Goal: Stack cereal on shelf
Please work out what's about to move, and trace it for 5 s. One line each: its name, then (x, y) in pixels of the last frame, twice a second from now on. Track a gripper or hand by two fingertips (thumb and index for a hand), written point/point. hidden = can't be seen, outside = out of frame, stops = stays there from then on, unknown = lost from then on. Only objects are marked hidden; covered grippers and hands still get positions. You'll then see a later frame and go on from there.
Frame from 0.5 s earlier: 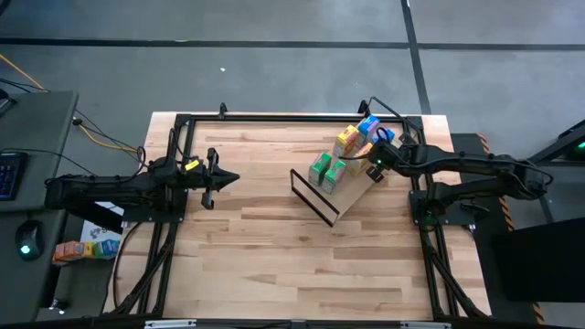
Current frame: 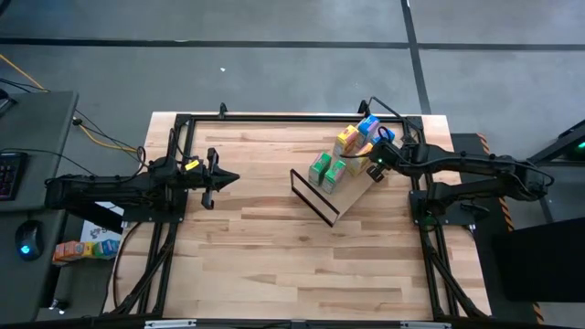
robot's right gripper: (382, 153)/(382, 153) (389, 147)/(389, 147) (391, 143)/(391, 143) (392, 144)/(392, 144) (388, 148)/(388, 148) (379, 162)/(379, 162) (364, 200)/(364, 200) (363, 203)/(363, 203) (363, 195)/(363, 195) stops

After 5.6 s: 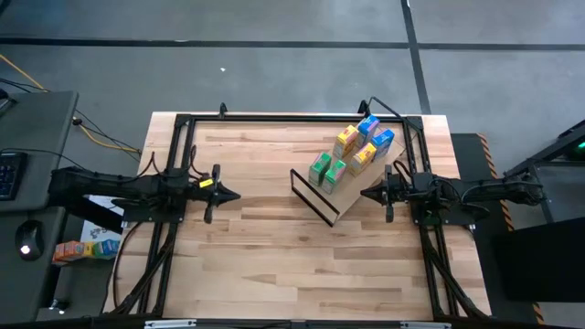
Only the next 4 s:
human hand: outside outside outside outside outside outside (1, 243)/(11, 228) (11, 241)/(23, 220) (9, 245)/(21, 225)
robot's left gripper: (240, 197)/(240, 197) (234, 193)/(234, 193) (235, 201)/(235, 201) (236, 202)/(236, 202) (231, 193)/(231, 193) stops

